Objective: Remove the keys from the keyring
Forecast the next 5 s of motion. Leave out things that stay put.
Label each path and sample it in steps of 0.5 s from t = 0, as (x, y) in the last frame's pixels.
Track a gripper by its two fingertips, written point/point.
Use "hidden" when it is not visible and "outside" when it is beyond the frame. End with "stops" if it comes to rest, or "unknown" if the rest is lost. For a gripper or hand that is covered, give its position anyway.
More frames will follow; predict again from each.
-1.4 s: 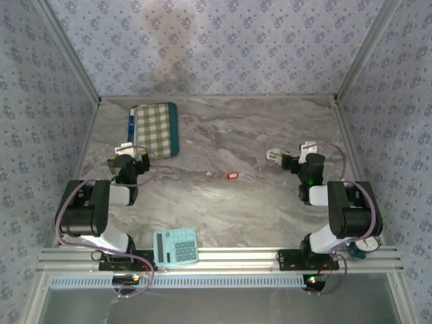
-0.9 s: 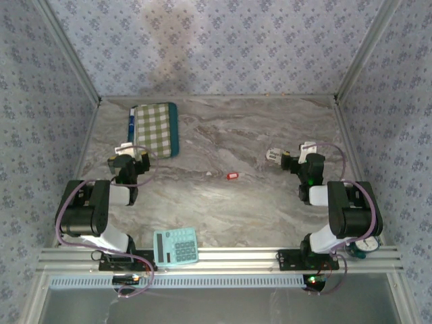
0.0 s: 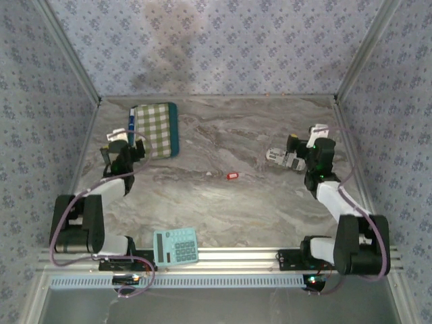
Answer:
keyring with key and red tag: (230, 176) hidden hidden hidden hidden hidden hidden hidden hidden hidden (226, 160)
robot's left gripper: (111, 147)/(135, 142) (129, 157)/(143, 147) (159, 182)/(169, 177) (160, 183)/(171, 178) (159, 184)/(170, 178) (158, 184)/(169, 178) (157, 185)/(169, 179) (157, 186)/(169, 180) (159, 180)/(171, 174) (187, 145)/(198, 146) (212, 150)/(217, 156)
robot's right gripper: (294, 136)/(319, 139) (277, 150)/(288, 156) (240, 171)/(248, 173) (227, 175)/(234, 177) (226, 176)/(231, 176) (226, 178)/(231, 178) (222, 176)/(229, 177) (225, 178)/(226, 178) (229, 168)/(229, 168) (235, 147)/(235, 147) (229, 154)/(229, 154)

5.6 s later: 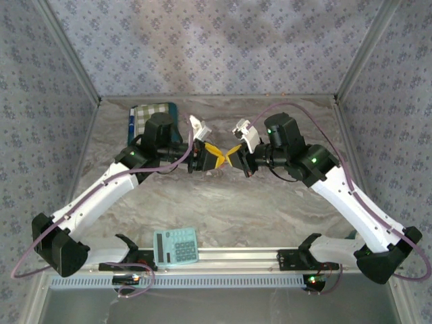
keyring with key and red tag: (225, 160) (225, 159) (224, 157) (230, 154) (233, 152) (234, 153) (232, 154) (232, 155) (230, 155) (228, 156) (231, 152)
robot's left gripper: (222, 156)/(224, 160) (224, 159)/(224, 159) (224, 151)/(224, 151) (229, 146)/(229, 146) (232, 145)/(232, 146) (233, 149)/(234, 149) (233, 149)/(234, 149) (231, 148)/(231, 149) (232, 150)/(232, 150) (232, 149)/(232, 149) (230, 143)/(230, 143)
robot's right gripper: (227, 157)/(227, 157) (227, 157)/(227, 157) (245, 149)/(258, 142) (238, 154)/(245, 145) (229, 159)/(234, 150) (230, 159)/(233, 150) (228, 158)/(230, 154) (230, 164)/(234, 153) (229, 162)/(230, 157) (227, 160)/(227, 158) (232, 155)/(233, 153)

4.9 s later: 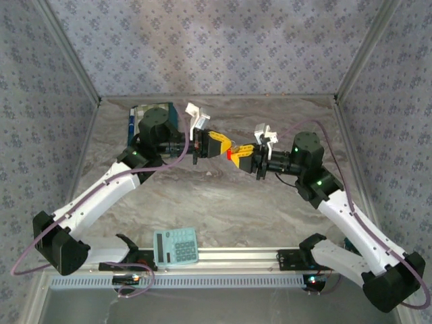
robot's left gripper: (231, 144)/(231, 144) (230, 144)/(230, 145) (229, 144)/(229, 144) (218, 143)/(221, 151) (217, 148)/(223, 160) (218, 146)/(227, 156) (223, 146)/(227, 150) (229, 149)/(229, 149) (214, 147)/(221, 152) (203, 148)/(212, 156) (214, 154)/(221, 165)
robot's right gripper: (232, 156)/(233, 154) (232, 155)/(233, 152) (232, 155)/(232, 154) (236, 151)/(236, 150) (233, 154)/(233, 154) (232, 152)/(232, 152) (231, 152)/(232, 152) (231, 152)/(231, 152) (238, 153)/(238, 153) (241, 158)/(241, 158) (237, 158)/(237, 158)

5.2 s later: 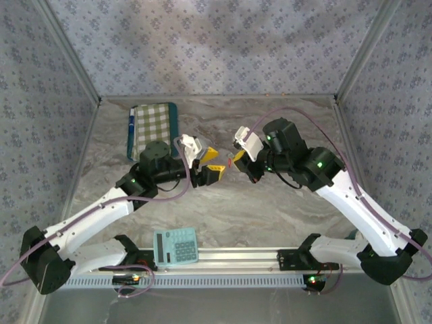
keyring with key and red tag: (230, 160) (227, 163) (227, 160) (227, 159) (227, 160) (227, 162) (227, 164) (224, 168) (223, 170) (222, 166) (223, 164)
robot's left gripper: (218, 155)/(225, 168) (228, 159)/(232, 171) (229, 164)/(230, 165) (227, 159)/(231, 170) (212, 154)/(220, 167) (215, 145)/(218, 153) (223, 151)/(225, 158) (229, 159)/(229, 159) (229, 159)/(229, 159) (228, 153)/(228, 153) (228, 152)/(228, 152)
robot's right gripper: (234, 161)/(234, 161) (231, 164)/(231, 164) (233, 165)/(233, 165) (237, 156)/(237, 156) (237, 156)/(237, 156) (231, 163)/(231, 163) (230, 165)/(230, 164) (229, 167)/(229, 167) (229, 168)/(234, 161) (233, 163)/(237, 155) (225, 164)/(227, 158)

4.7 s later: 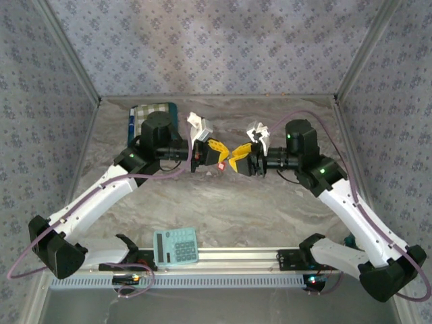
keyring with key and red tag: (222, 164) (224, 165) (224, 164) (227, 155) (225, 150) (223, 149) (221, 147) (221, 146) (222, 148) (223, 152) (225, 155)
robot's left gripper: (228, 152)/(228, 153) (228, 152)/(228, 152) (227, 150)/(227, 151) (202, 142)/(207, 150) (212, 146)/(218, 159) (221, 144)/(227, 160) (224, 142)/(228, 154) (225, 146)/(226, 147) (224, 147)/(224, 148) (223, 153)/(223, 154) (223, 152)/(223, 153)
robot's right gripper: (229, 162)/(232, 155) (225, 162)/(226, 159) (225, 160)/(225, 160) (231, 149)/(231, 149) (227, 150)/(227, 150) (224, 150)/(224, 150) (223, 149)/(223, 149) (223, 149)/(223, 149) (225, 149)/(226, 149) (228, 157)/(228, 157) (230, 159)/(230, 159)

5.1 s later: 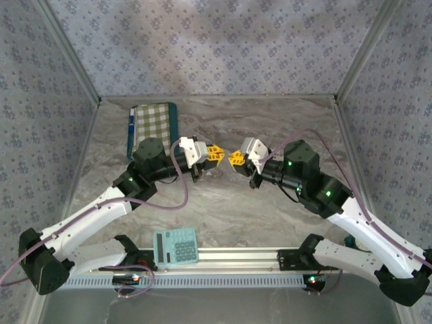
keyring with key and red tag: (225, 155) (225, 155) (223, 158) (223, 161) (223, 161) (222, 159) (224, 161) (226, 162) (224, 163) stops
robot's left gripper: (223, 152)/(223, 153) (225, 153)/(225, 154) (224, 155)/(224, 156) (222, 156)/(225, 168) (217, 157)/(220, 171) (214, 157)/(217, 167) (206, 148)/(212, 165) (214, 152)/(216, 164) (216, 161)/(217, 165) (218, 161)/(219, 165) (211, 151)/(214, 166)

